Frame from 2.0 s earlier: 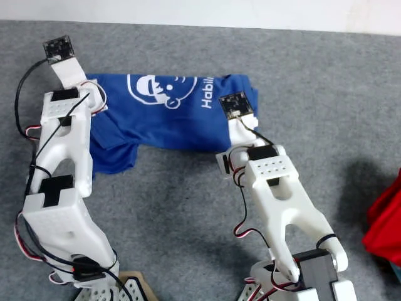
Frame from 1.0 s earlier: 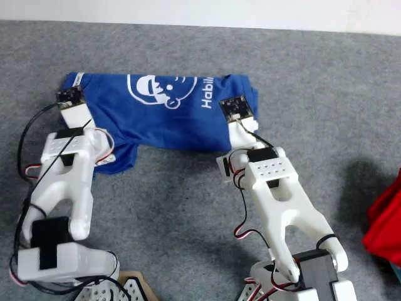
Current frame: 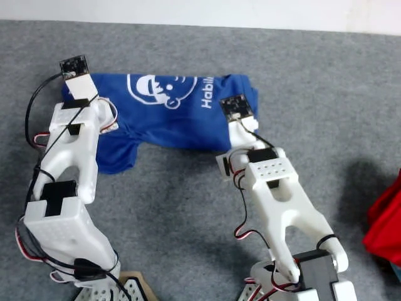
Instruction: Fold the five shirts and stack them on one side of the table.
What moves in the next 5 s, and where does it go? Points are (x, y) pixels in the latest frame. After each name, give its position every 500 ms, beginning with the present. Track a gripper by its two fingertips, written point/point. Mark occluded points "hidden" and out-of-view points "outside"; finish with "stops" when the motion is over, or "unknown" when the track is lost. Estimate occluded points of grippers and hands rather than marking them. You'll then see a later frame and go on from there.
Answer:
left gripper: (99, 118)/(104, 117) (105, 110)/(110, 108) (109, 101)/(114, 100) (112, 99)/(117, 97) (112, 112)/(118, 111) (118, 109)/(123, 108) (124, 102)/(129, 101) (128, 99)/(133, 98) (108, 107)/(113, 105) (81, 117)/(86, 115) (83, 119)/(88, 116)
right gripper: (241, 145)/(236, 147) (241, 145)/(236, 147) (241, 145)/(236, 147) (241, 145)/(236, 147) (241, 145)/(236, 147) (241, 145)/(236, 147) (241, 145)/(236, 147) (241, 145)/(236, 147) (239, 155)/(234, 156) (237, 166)/(232, 168) (237, 166)/(232, 168)

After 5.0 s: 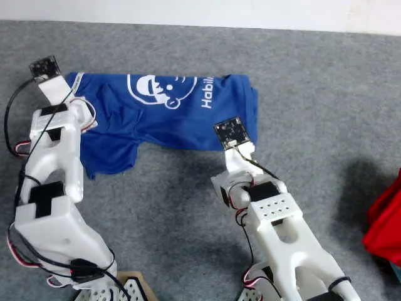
left gripper: (83, 119)/(88, 116) (65, 133)/(69, 130) (61, 124)/(65, 121) (64, 108)/(68, 106) (83, 108)/(87, 105) (77, 115)/(81, 113) (71, 124)/(76, 121) (63, 134)/(67, 131) (64, 151)/(68, 148) (67, 158)/(72, 155) (77, 167)/(82, 165)

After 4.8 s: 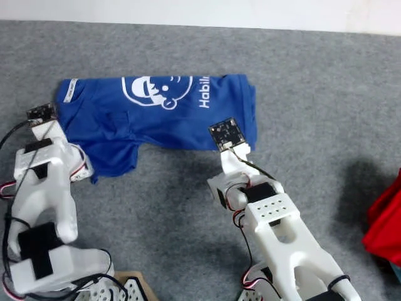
blue printed T-shirt: (150, 118) (150, 118) (150, 118) (150, 118) (150, 118) (152, 116) (156, 112) (158, 109) stops
left gripper: (76, 168)/(81, 166) (78, 165)/(83, 163) (90, 172)/(95, 171) (92, 174)/(123, 171) (93, 174)/(98, 172) (85, 153)/(90, 152) (82, 123)/(87, 122) (85, 101)/(90, 100) (87, 91)/(112, 87) (90, 96)/(121, 92) (94, 110)/(112, 107)

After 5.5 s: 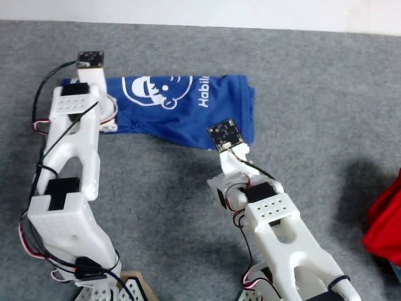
left gripper: (99, 124)/(104, 123) (107, 112)/(112, 112) (110, 105)/(115, 105) (102, 129)/(107, 128) (103, 128)/(108, 128) (105, 119)/(110, 118) (114, 111)/(119, 110) (121, 109)/(126, 108) (115, 128)/(120, 127) (108, 147)/(113, 146) (101, 163)/(106, 162)
right gripper: (234, 168)/(229, 170) (234, 168)/(229, 170) (234, 168)/(229, 170) (234, 168)/(229, 170) (234, 168)/(229, 170) (234, 168)/(229, 170) (234, 168)/(229, 170) (235, 167)/(230, 169) (242, 161)/(237, 162) (248, 155)/(243, 156) (253, 147)/(248, 147)

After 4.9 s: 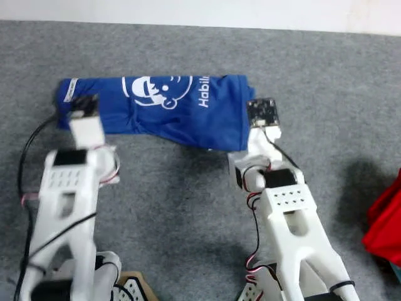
blue printed T-shirt: (159, 108) (159, 108) (159, 108) (159, 108) (160, 110) (215, 115) (202, 110) (190, 104) (184, 102) stops
left gripper: (102, 162)/(107, 161) (96, 168)/(101, 166) (89, 174)/(94, 172) (88, 175)/(93, 173) (88, 175)/(93, 173) (88, 175)/(93, 173) (86, 174)/(91, 173) (85, 174)/(90, 172) (85, 173)/(90, 171) (85, 171)/(90, 169) (85, 169)/(90, 167)
right gripper: (254, 150)/(249, 151) (251, 131)/(246, 131) (249, 111)/(244, 112) (247, 105)/(242, 106) (249, 107)/(244, 107) (305, 112)/(300, 111) (247, 99)/(242, 99) (190, 86)/(185, 87) (181, 76)/(176, 77) (204, 68)/(199, 69) (228, 60)/(223, 61)

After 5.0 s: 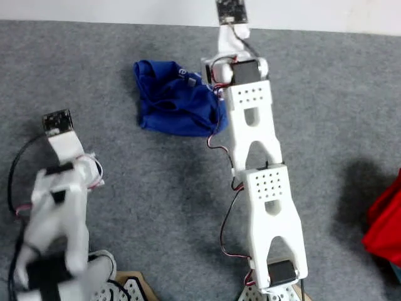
blue printed T-shirt: (181, 101) (181, 101) (181, 102) (179, 103) (178, 104) (177, 105) (177, 105) (178, 107) (179, 110) stops
left gripper: (85, 169)/(90, 167) (84, 166)/(89, 164) (84, 166)/(89, 164) (84, 166)/(89, 164) (84, 166)/(89, 164) (84, 166)/(89, 164) (83, 166)/(88, 164) (83, 166)/(88, 164) (84, 166)/(89, 164) (90, 150)/(95, 148) (122, 125)/(127, 124)
right gripper: (228, 60)/(223, 61) (202, 69)/(197, 70) (186, 88)/(181, 89) (159, 111)/(154, 113) (181, 95)/(176, 96) (230, 72)/(225, 73) (218, 112)/(213, 114) (209, 128)/(204, 129) (207, 142)/(202, 143) (220, 138)/(215, 139) (229, 134)/(224, 135)

